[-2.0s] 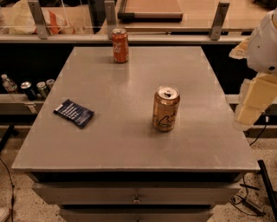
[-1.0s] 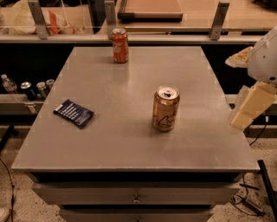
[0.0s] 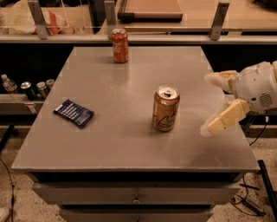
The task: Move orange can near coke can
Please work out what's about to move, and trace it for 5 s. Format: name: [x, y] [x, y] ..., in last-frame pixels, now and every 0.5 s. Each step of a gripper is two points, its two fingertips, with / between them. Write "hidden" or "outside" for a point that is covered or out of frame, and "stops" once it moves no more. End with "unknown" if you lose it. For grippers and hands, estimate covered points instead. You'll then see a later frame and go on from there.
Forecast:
orange LaCroix can: [166, 109] [166, 109] [166, 109] [166, 109] [166, 109] [165, 109] [164, 110] [163, 110] [165, 102] [167, 93] [166, 93]
robot gripper: [206, 78]/[203, 132] [203, 78]/[200, 133] [195, 79]/[191, 134] [184, 80]/[179, 135] [176, 79]/[171, 134] [170, 82]/[164, 130] [163, 90]/[155, 118] [161, 90]/[153, 115] [163, 82]/[154, 106] [165, 74]/[156, 98] [164, 74]/[155, 98]

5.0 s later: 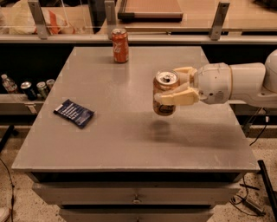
orange LaCroix can: [166, 93] [152, 80] [142, 68] [138, 61] [137, 56] [139, 50] [139, 47] [136, 49] stops
robot gripper: [164, 74]/[155, 98] [151, 62]/[143, 84] [141, 50]/[132, 70] [137, 45]/[129, 62] [135, 41]/[127, 55] [138, 37]/[129, 49] [137, 34]/[129, 45] [135, 36]/[126, 46] [134, 37]/[125, 47] [133, 37]/[124, 48] [133, 36]/[122, 51]

